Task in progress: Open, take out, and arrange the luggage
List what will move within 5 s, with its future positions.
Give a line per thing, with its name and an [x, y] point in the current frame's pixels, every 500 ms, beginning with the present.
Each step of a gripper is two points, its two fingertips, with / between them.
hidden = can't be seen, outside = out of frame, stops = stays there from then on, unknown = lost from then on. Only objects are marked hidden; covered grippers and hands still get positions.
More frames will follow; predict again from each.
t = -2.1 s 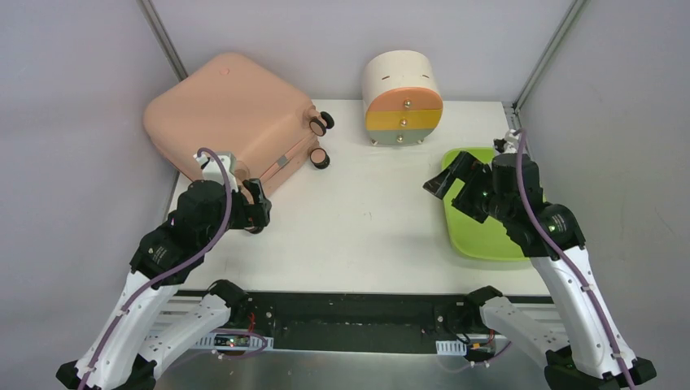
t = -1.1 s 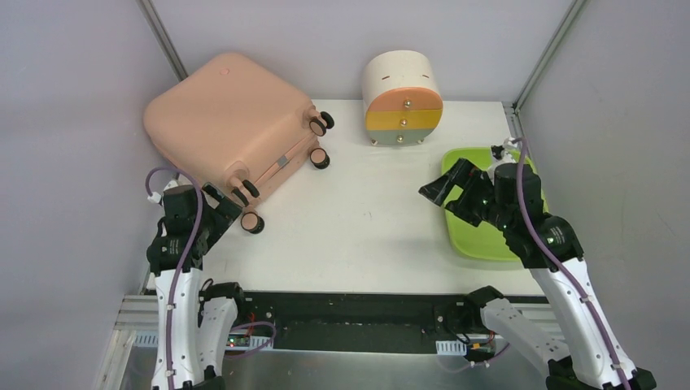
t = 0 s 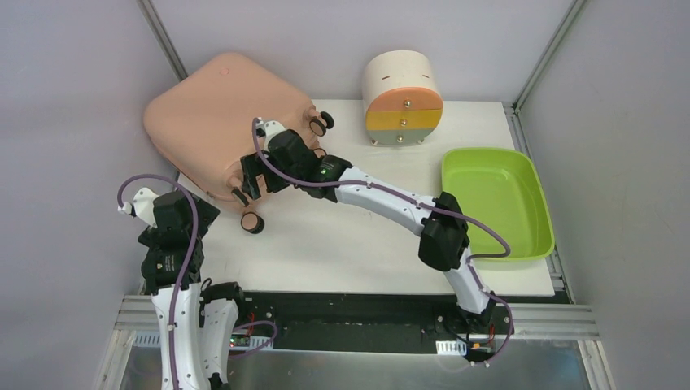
robot's left gripper: [180, 237]/[204, 208] [182, 241]/[206, 213] [195, 240]/[218, 217] [191, 240]/[213, 217] [190, 241]/[212, 217] [192, 239]/[217, 217] [214, 222]/[234, 210] [230, 202]/[241, 196] [230, 199]/[242, 193] [238, 193]/[244, 191] [246, 191]/[247, 191]
robot's right gripper: [244, 188]/[270, 176] [238, 199]/[260, 183] [240, 200]/[259, 181] [241, 203]/[260, 177] [234, 195]/[252, 170] [238, 195]/[247, 184] [254, 183]/[265, 173] [258, 180]/[269, 171] [260, 178]/[270, 169] stops

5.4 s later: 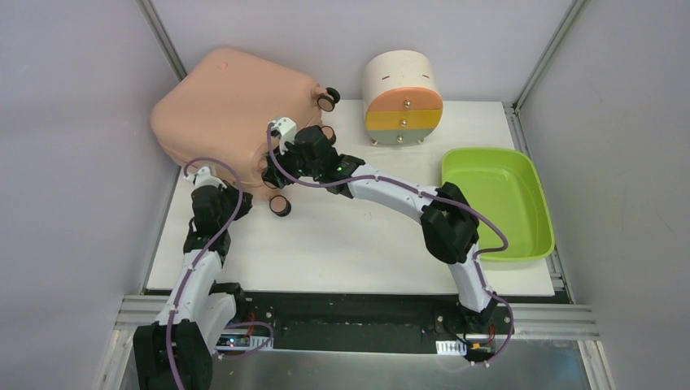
robot's left gripper: [249, 194]/[249, 193] [228, 196]/[244, 189] [242, 194]/[253, 192] [241, 192]/[253, 191] [251, 190]/[253, 190] [252, 191]/[253, 190] [264, 193]/[265, 193] [272, 196]/[274, 196] [272, 198]/[273, 198] [279, 200]/[280, 200] [286, 199]/[287, 199]
robot's right gripper: [266, 175]/[275, 166] [266, 175]/[276, 166] [267, 175]/[277, 166] [271, 174]/[280, 164] [272, 173]/[282, 164] [272, 173]/[281, 164] [270, 173]/[280, 166] [267, 174]/[278, 169] [266, 176]/[278, 172] [287, 164]/[300, 163] [279, 165]/[288, 164]

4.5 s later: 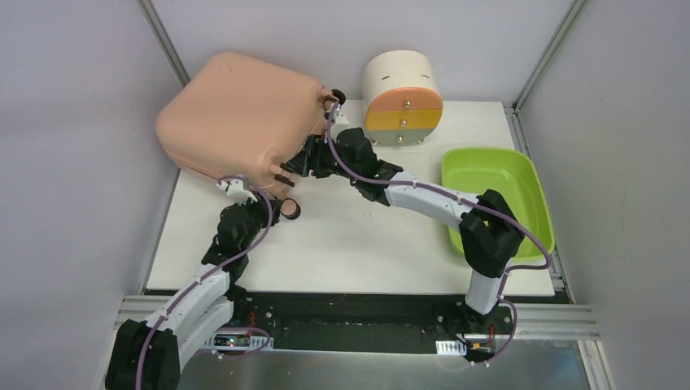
robot's left gripper: [280, 200]/[281, 200] [286, 199]/[287, 199] [289, 199]/[296, 199] [267, 196]/[277, 194] [234, 191]/[248, 185] [228, 191]/[242, 185] [227, 196]/[241, 188] [247, 192]/[260, 179] [248, 194]/[260, 179] [241, 195]/[253, 181] [254, 188]/[266, 168]
robot's right gripper: [286, 164]/[300, 163] [279, 166]/[288, 165] [284, 173]/[302, 171] [308, 184]/[321, 182] [283, 206]/[295, 197] [269, 201]/[282, 191] [276, 195]/[277, 194] [273, 196]/[274, 195] [266, 195]/[268, 194] [268, 193]/[268, 193] [272, 193]/[272, 193]

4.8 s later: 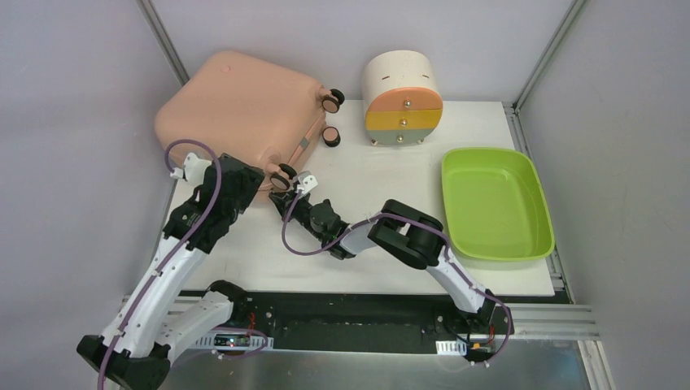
pink wheeled suitcase: [243, 125] [243, 125] [243, 125] [243, 125] [243, 125] [244, 130] [247, 140] [248, 146] [247, 152] stops
robot's left gripper: [247, 188]/[259, 170] [264, 184]/[277, 162] [276, 184]/[287, 165] [279, 188]/[290, 165] [282, 182]/[288, 168] [271, 194]/[278, 180] [248, 215]/[256, 202] [235, 224]/[244, 211] [206, 234]/[218, 220] [198, 230]/[215, 217] [217, 200]/[249, 185]
robot's right gripper: [271, 193]/[271, 193] [272, 193]/[272, 193] [272, 193]/[272, 193] [272, 193]/[272, 193] [275, 191]/[275, 191] [288, 186]/[288, 186] [318, 169]/[318, 169] [334, 168]/[334, 168] [333, 178]/[333, 178] stops

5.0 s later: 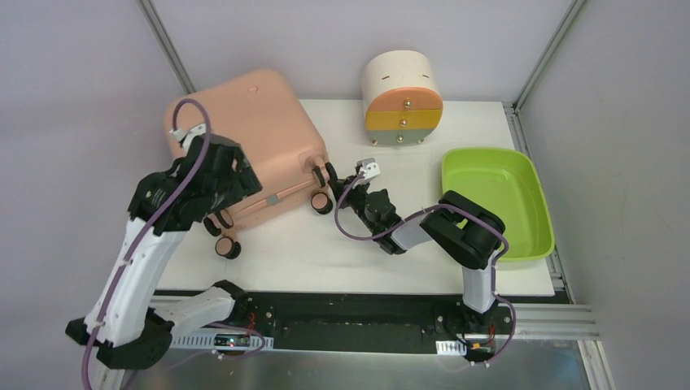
pink wheeled suitcase: [247, 152] [247, 152] [247, 152] [247, 152] [244, 155] [241, 159] [239, 162] [242, 166] stops
robot's left gripper: [223, 196]/[255, 182] [293, 168]/[322, 155] [307, 176]/[331, 158] [313, 182]/[331, 168] [314, 185]/[326, 176] [295, 208]/[309, 201] [286, 219]/[302, 216] [283, 229]/[299, 228] [267, 238]/[283, 235] [258, 243]/[273, 238] [239, 244]/[256, 237]
robot's right gripper: [330, 179]/[330, 179] [330, 179]/[330, 179] [330, 179]/[330, 179] [330, 179]/[330, 179] [329, 183]/[329, 183] [326, 191]/[326, 191] [322, 175]/[322, 175] [325, 166]/[325, 166] [333, 176]/[333, 176] [339, 147]/[339, 147] [345, 152]/[345, 152]

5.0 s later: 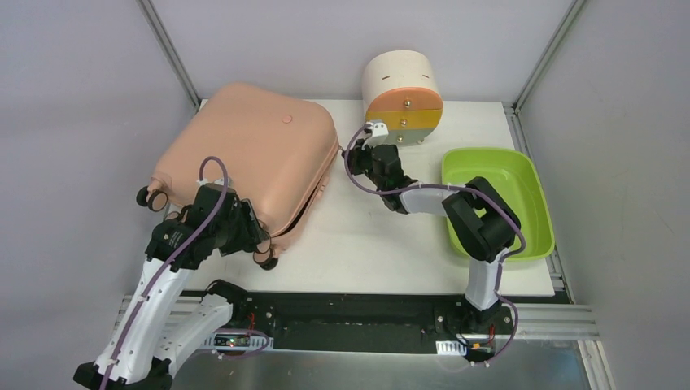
pink wheeled suitcase: [247, 168] [244, 168] [250, 168] [255, 169] [256, 168] [260, 163] [263, 156] [267, 150] stops
robot's left gripper: [239, 244]/[257, 237] [201, 250]/[217, 238] [178, 231]/[198, 208] [181, 188]/[201, 167] [191, 160]/[213, 145] [165, 182]/[170, 174] [171, 175]/[175, 170] [183, 124]/[188, 116] [177, 161]/[188, 137] [182, 215]/[185, 182] [194, 216]/[196, 183]
robot's right gripper: [345, 152]/[345, 152] [340, 175]/[340, 175] [340, 188]/[340, 188] [337, 197]/[337, 197] [333, 205]/[333, 205] [332, 206]/[332, 206] [331, 207]/[331, 207] [328, 199]/[328, 199] stops

